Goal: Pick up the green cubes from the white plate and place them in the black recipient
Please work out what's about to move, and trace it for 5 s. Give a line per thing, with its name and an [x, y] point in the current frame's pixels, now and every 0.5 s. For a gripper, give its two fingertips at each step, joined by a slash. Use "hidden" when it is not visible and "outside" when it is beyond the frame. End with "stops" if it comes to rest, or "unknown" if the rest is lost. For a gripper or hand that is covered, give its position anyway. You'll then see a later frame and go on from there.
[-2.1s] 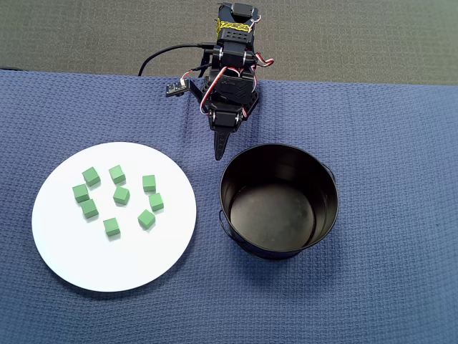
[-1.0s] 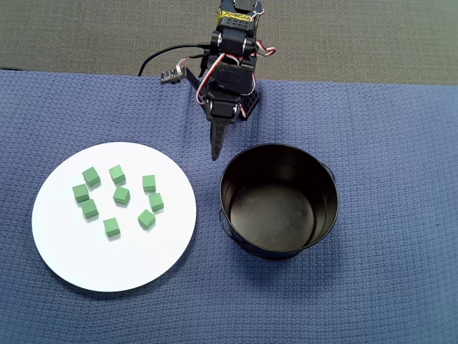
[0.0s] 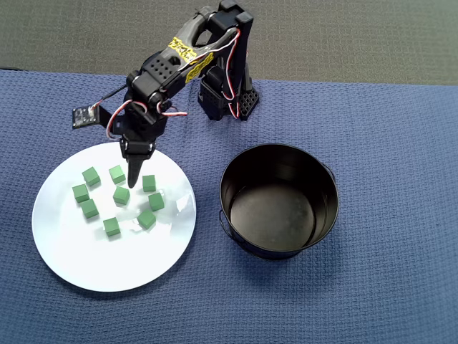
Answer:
green cube: [149, 183] [149, 183] [149, 183] [149, 182] [147, 181] [161, 178] [199, 175] [237, 173] [261, 177] [254, 200] [253, 205]
gripper: [128, 169]/[129, 183] [136, 170]/[141, 184] [138, 174]/[141, 186] [145, 180]/[148, 192] [151, 179]/[152, 184] [149, 173]/[149, 176] [181, 162]/[181, 165] [248, 158]/[249, 160] [267, 173]/[271, 180] [229, 169]/[237, 192] [155, 178]/[161, 203]

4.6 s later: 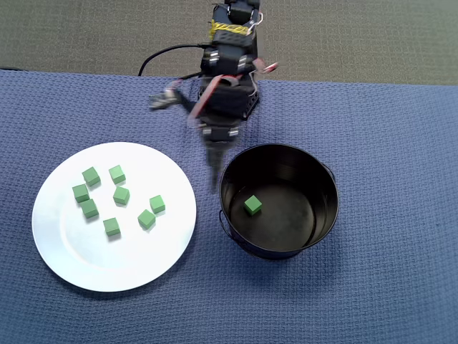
green cube: [157, 204] [157, 204] [157, 204] [157, 204] [157, 204] [156, 202] [158, 184] [178, 160] [238, 181] [275, 228] [286, 242]
gripper: [206, 169]/[209, 193] [147, 180]/[156, 205] [143, 186]/[157, 207] [144, 192]/[157, 211] [154, 200]/[165, 216] [153, 202]/[154, 205] [150, 199]/[151, 201] [181, 157]/[181, 158] [252, 176]/[253, 178] [257, 188]/[275, 212] [190, 192]/[196, 221]

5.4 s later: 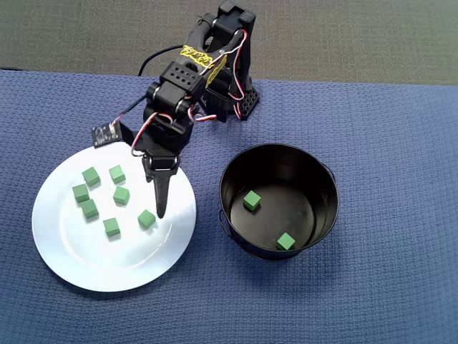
green cube: [147, 219] [147, 219] [147, 219] [147, 219] [145, 217] [142, 214] [147, 201] [183, 175] [241, 169] [275, 182] [287, 188]
gripper: [150, 186]/[158, 218] [147, 192]/[172, 218] [143, 199]/[167, 223] [138, 208]/[161, 231] [137, 214]/[157, 233] [134, 218]/[136, 220] [134, 210]/[136, 212] [179, 174]/[181, 176] [244, 172]/[246, 173] [254, 180]/[270, 191] [215, 177]/[233, 196]

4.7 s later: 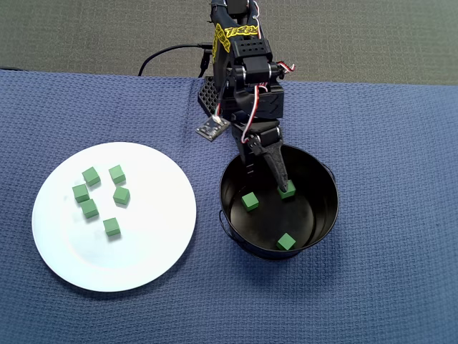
green cube: [122, 195] [122, 195] [122, 195] [122, 195] [122, 195] [122, 195] [122, 195] [122, 195] [121, 196] [118, 190] [145, 170]
gripper: [253, 179]/[278, 195] [163, 176]/[168, 195] [118, 172]/[109, 186] [115, 182]/[104, 195] [130, 190]/[121, 205] [126, 186]/[118, 201] [123, 188]/[116, 202] [119, 193]/[112, 205] [119, 192]/[117, 195] [116, 188]/[115, 191] [129, 167]/[127, 169]

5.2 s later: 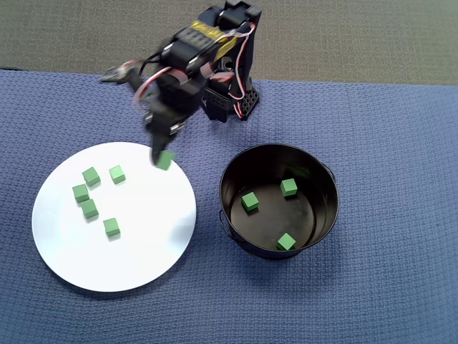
green cube: [165, 160] [208, 181] [252, 202] [272, 210] [277, 209] stops
gripper: [164, 156]/[163, 158] [243, 172]/[243, 174] [262, 182]/[266, 192] [210, 183]/[213, 205] [135, 172]/[140, 197] [131, 172]/[140, 194] [129, 171]/[138, 192] [121, 169]/[130, 190] [114, 167]/[122, 187] [110, 169]/[116, 185] [109, 172]/[110, 175]

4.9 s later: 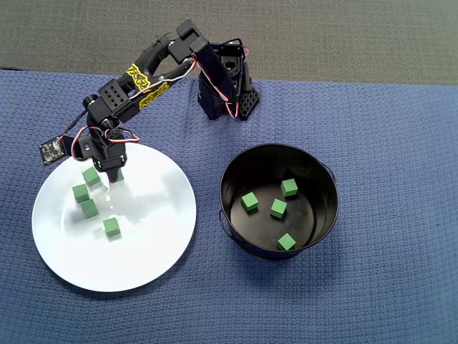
green cube: [278, 209] [278, 209] [278, 209] [278, 209] [278, 209] [278, 209] [281, 208] [286, 206] [291, 205] stops
green cube: [117, 173] [120, 171] [139, 160] [175, 149] [234, 161] [265, 186] [268, 202] [264, 210] [260, 219] stops
gripper: [108, 172]/[109, 176] [109, 173]/[110, 175] [122, 159]/[122, 161] [170, 146]/[170, 148] [236, 157]/[236, 159] [266, 183]/[267, 185] [261, 179]/[274, 204] [241, 168]/[253, 192] [233, 164]/[244, 188] [183, 167]/[182, 182] [118, 167]/[122, 188]

